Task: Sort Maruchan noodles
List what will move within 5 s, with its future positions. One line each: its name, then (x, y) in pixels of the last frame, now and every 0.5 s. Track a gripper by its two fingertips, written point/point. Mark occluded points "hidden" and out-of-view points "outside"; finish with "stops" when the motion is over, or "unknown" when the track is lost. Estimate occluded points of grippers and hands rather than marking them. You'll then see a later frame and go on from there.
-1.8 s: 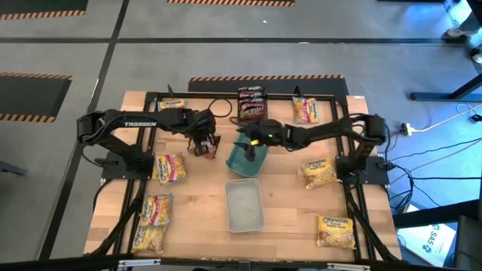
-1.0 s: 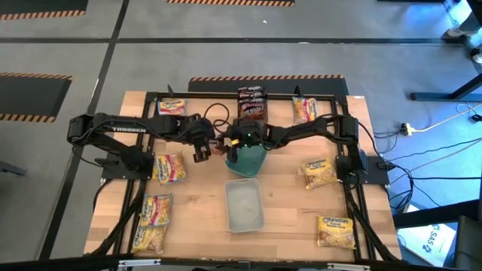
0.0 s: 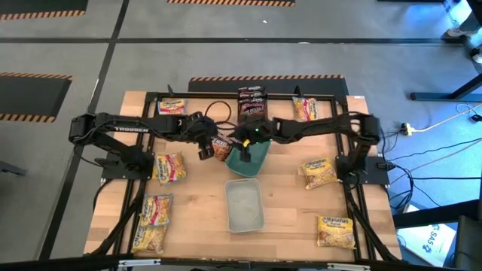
dark brown noodle packet: (221, 147) (217, 146) (215, 150) (205, 168) (204, 166) (200, 163) (203, 162) (201, 160) (202, 156) (206, 137) (243, 108)
robot's left gripper: (213, 134)/(214, 138) (214, 122)/(218, 128) (210, 139)/(214, 145) (203, 153)/(206, 160) (195, 165)/(198, 173) (194, 169)/(197, 176) (195, 168)/(198, 175) (197, 166)/(200, 173) (199, 168)/(201, 176) (199, 169)/(201, 176) (204, 162)/(206, 169)
robot's right gripper: (228, 144)/(229, 138) (253, 146)/(254, 139) (254, 147)/(255, 140) (246, 146)/(248, 139) (222, 156)/(223, 150) (210, 158)/(214, 149) (209, 160)/(214, 152) (204, 166)/(208, 158) (204, 162)/(205, 158) (211, 139)/(212, 135) (245, 110)/(246, 106)

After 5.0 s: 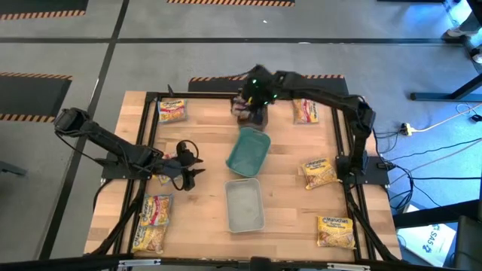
dark brown noodle packet: (243, 108) (248, 108) (250, 113) (253, 117) stops
yellow Maruchan noodle packet: (319, 172) (319, 172) (319, 172) (319, 172) (319, 172) (319, 172) (319, 172) (319, 172) (314, 177) (304, 185) (299, 188)
robot's left gripper: (204, 162)/(206, 169) (210, 152)/(212, 159) (210, 149)/(212, 157) (212, 149)/(214, 157) (220, 152)/(222, 159) (225, 153)/(226, 160) (229, 154)/(230, 161) (225, 148)/(226, 155) (224, 152)/(226, 159) (234, 168)/(234, 176) (267, 177)/(267, 186)
robot's right gripper: (245, 110)/(246, 106) (251, 111)/(251, 107) (254, 120)/(253, 114) (261, 124)/(261, 113) (273, 152)/(275, 144) (265, 143)/(268, 136) (263, 139)/(267, 132) (282, 148)/(285, 141) (312, 171)/(318, 166) (300, 187)/(304, 181) (300, 199)/(302, 190)

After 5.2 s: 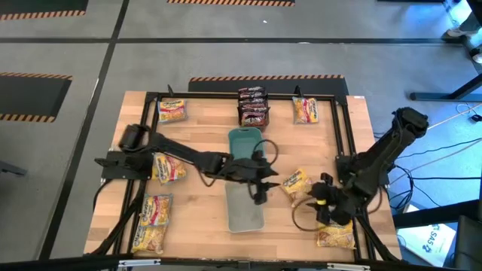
robot's left gripper: (280, 175)/(281, 184) (294, 169)/(297, 179) (290, 169)/(294, 178) (290, 173)/(293, 182) (288, 192)/(289, 204) (289, 197)/(290, 208) (284, 192)/(285, 203) (285, 191)/(286, 202) (287, 193)/(288, 204) (293, 196)/(294, 207) (287, 192)/(288, 202)
robot's right gripper: (306, 204)/(307, 195) (316, 215)/(316, 205) (307, 206)/(309, 197) (297, 212)/(297, 203) (304, 180)/(307, 171) (297, 168)/(300, 160) (299, 177)/(301, 169) (301, 181)/(304, 172) (306, 179)/(310, 171) (301, 185)/(304, 177) (301, 188)/(304, 182)

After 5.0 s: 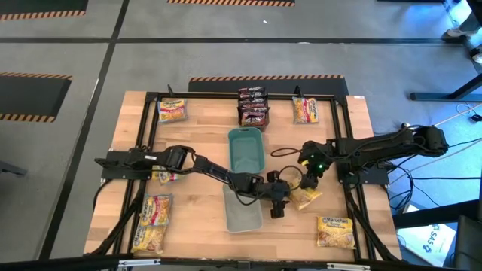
yellow Maruchan noodle packet: (304, 193) (303, 196) (302, 197) (300, 194) (297, 192) (293, 189) (276, 163) (255, 140) (252, 136) (253, 138) (255, 140)
robot's left gripper: (287, 192)/(288, 202) (288, 192)/(290, 203) (290, 189)/(292, 200) (291, 187)/(293, 198) (293, 193)/(294, 205) (277, 186)/(276, 198) (247, 172)/(247, 185) (225, 163)/(226, 175) (222, 150)/(224, 161) (222, 149)/(224, 160) (223, 154)/(224, 165)
robot's right gripper: (301, 188)/(304, 182) (302, 191)/(306, 187) (295, 188)/(299, 185) (294, 187)/(298, 184) (295, 187)/(296, 185) (289, 184)/(290, 182) (275, 157)/(275, 154) (252, 133)/(252, 129) (245, 134)/(245, 130) (246, 137)/(246, 134) (248, 141)/(247, 133)

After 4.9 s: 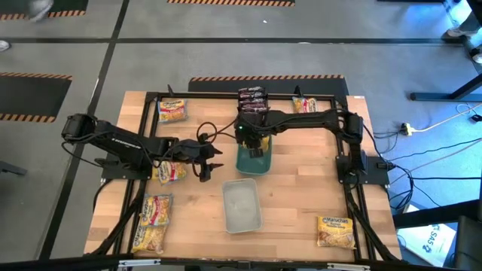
yellow Maruchan noodle packet: (336, 232) (336, 232) (336, 232) (336, 232) (336, 232) (336, 232) (317, 222) (294, 193) (297, 193) stops
robot's left gripper: (223, 154)/(224, 165) (224, 154)/(225, 164) (224, 156)/(225, 167) (227, 171)/(228, 182) (228, 178)/(228, 189) (229, 177)/(229, 188) (229, 176)/(229, 188) (231, 176)/(231, 187) (257, 189)/(257, 202) (290, 198)/(290, 210) (287, 195)/(288, 206)
robot's right gripper: (247, 143)/(246, 136) (248, 138)/(247, 127) (252, 143)/(251, 132) (273, 184)/(272, 172) (299, 220)/(300, 208) (329, 233)/(335, 224) (311, 225)/(317, 217) (288, 192)/(295, 185) (285, 189)/(291, 179) (305, 177)/(311, 169) (302, 184)/(308, 176)

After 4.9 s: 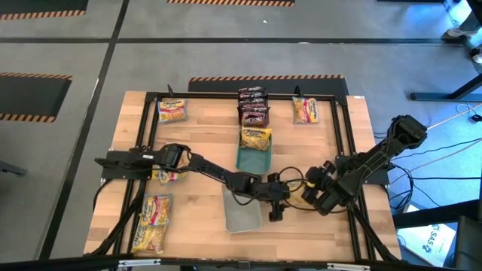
yellow Maruchan noodle packet: (300, 193) (296, 201) (295, 207) (295, 207) (295, 205) (296, 204) (294, 203) (293, 202) (293, 203) (292, 204) (287, 206)
robot's left gripper: (288, 195)/(289, 206) (286, 193)/(287, 204) (287, 205)/(287, 216) (287, 207)/(287, 218) (284, 204)/(284, 215) (285, 204)/(285, 215) (286, 203)/(285, 214) (286, 200)/(286, 212) (286, 201)/(286, 213) (279, 208)/(277, 220) (259, 205)/(255, 217)
robot's right gripper: (302, 182)/(308, 173) (306, 201)/(311, 191) (308, 192)/(312, 184) (301, 196)/(303, 190) (300, 196)/(302, 190) (298, 195)/(301, 189) (294, 199)/(299, 192) (291, 202)/(295, 197) (291, 198)/(293, 196) (290, 198)/(291, 196) (287, 198)/(288, 196)

